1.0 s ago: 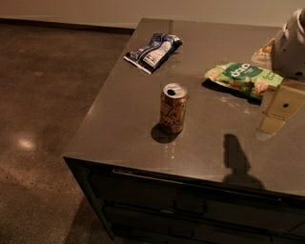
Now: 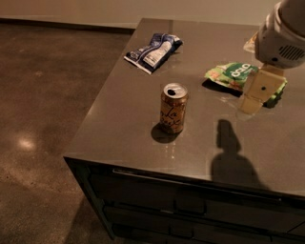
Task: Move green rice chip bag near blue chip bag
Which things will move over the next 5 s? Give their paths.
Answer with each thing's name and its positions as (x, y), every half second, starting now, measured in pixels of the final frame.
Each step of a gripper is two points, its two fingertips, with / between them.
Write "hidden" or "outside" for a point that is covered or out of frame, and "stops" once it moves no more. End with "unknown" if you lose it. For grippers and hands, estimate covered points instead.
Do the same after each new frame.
green rice chip bag: (247, 82) (247, 82) (247, 82) (247, 82) (247, 82) (246, 82) (243, 81) (232, 78) (209, 70) (188, 61) (175, 57)
robot gripper: (243, 117)/(245, 48) (233, 106)/(243, 45) (230, 98)/(246, 49) (235, 97)/(249, 55) (239, 97)/(252, 62) (242, 95)/(252, 68) (239, 90)/(246, 74) (230, 83)/(235, 74) (208, 71)/(212, 65) (187, 63)/(192, 56) (175, 58)/(179, 51)

